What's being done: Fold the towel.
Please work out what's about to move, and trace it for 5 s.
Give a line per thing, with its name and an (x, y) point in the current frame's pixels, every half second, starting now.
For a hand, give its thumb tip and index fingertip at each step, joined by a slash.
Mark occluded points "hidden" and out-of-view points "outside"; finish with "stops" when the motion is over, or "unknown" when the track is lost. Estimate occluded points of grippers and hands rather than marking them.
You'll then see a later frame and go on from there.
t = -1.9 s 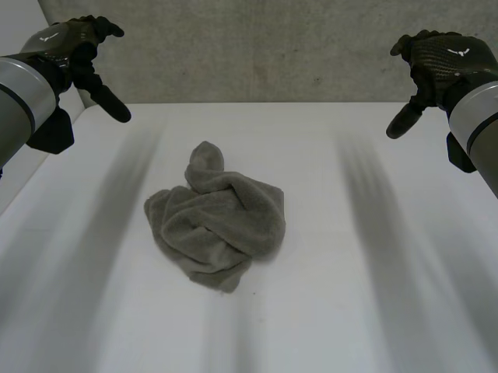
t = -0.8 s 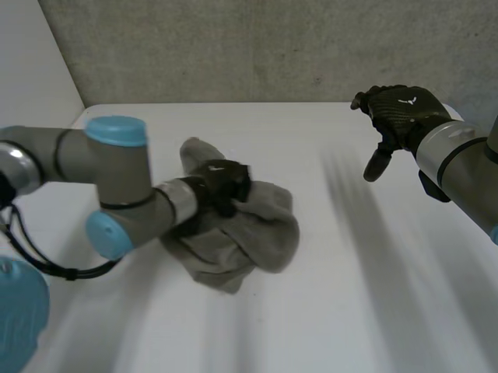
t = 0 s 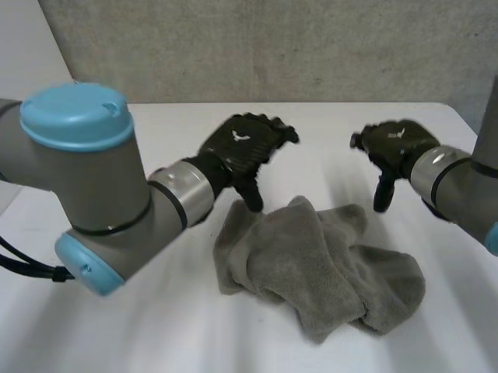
gray towel: (315, 268) (315, 270) (270, 62) (243, 201) (248, 205) (254, 210) (256, 183) (251, 87) (260, 190) (268, 205) (272, 214)
left hand: (256, 208)/(296, 140) (246, 253)/(269, 213) (179, 28)/(190, 9) (180, 246)/(191, 230) (188, 239)/(198, 219) (196, 233)/(206, 207) (193, 184)/(203, 159) (157, 52)/(167, 43) (167, 238)/(180, 221) (164, 257)/(179, 239) (165, 260)/(185, 224)
right hand: (380, 209)/(353, 145) (353, 256)/(335, 231) (375, 56)/(360, 27) (327, 242)/(310, 227) (320, 230)/(306, 214) (314, 218)/(302, 201) (316, 170)/(305, 153) (341, 58)/(326, 44) (338, 229)/(311, 206) (364, 237)/(342, 212) (395, 251)/(373, 225)

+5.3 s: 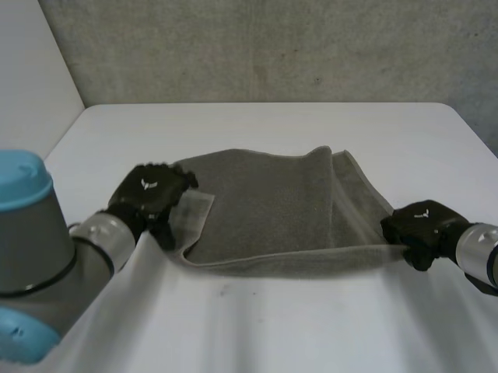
gray towel: (271, 214) (271, 215) (271, 215) (271, 215) (268, 213) (271, 215) (280, 168) (274, 107) (253, 162) (259, 187) (272, 204)
left hand: (169, 246)/(195, 185) (188, 216)/(224, 176) (190, 212)/(218, 188) (185, 213)/(204, 200) (129, 228)/(150, 213) (82, 239)/(103, 221) (96, 147)/(111, 135) (108, 61)/(120, 51) (111, 182)/(124, 167) (121, 190)/(135, 174) (134, 169)/(146, 154)
right hand: (419, 266)/(390, 239) (421, 275)/(391, 248) (421, 276)/(392, 248) (422, 277)/(393, 249) (441, 269)/(409, 241) (456, 246)/(423, 222) (450, 223)/(419, 207) outside (383, 215)/(360, 192) (391, 201)/(367, 178) (402, 183)/(377, 161)

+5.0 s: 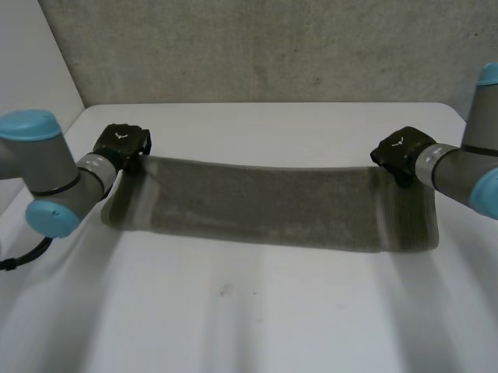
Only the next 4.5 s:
gray towel: (272, 204) (270, 203) (269, 204) (306, 210) (291, 215) (264, 215) (260, 216) (244, 215) (234, 211) (241, 218)
left hand: (134, 169)/(146, 154) (140, 183)/(152, 140) (146, 205)/(157, 138) (148, 214)/(160, 144) (146, 214)/(157, 143) (149, 214)/(160, 144) (153, 216)/(166, 145) (158, 203)/(169, 128) (182, 163)/(186, 79) (235, 204)/(246, 131)
right hand: (402, 183)/(377, 161) (401, 197)/(376, 153) (409, 233)/(387, 188) (460, 219)/(445, 187) (320, 228)/(305, 201) (268, 253)/(247, 222) (340, 248)/(315, 208) (275, 193)/(254, 153) (247, 190)/(225, 138) (285, 227)/(264, 166)

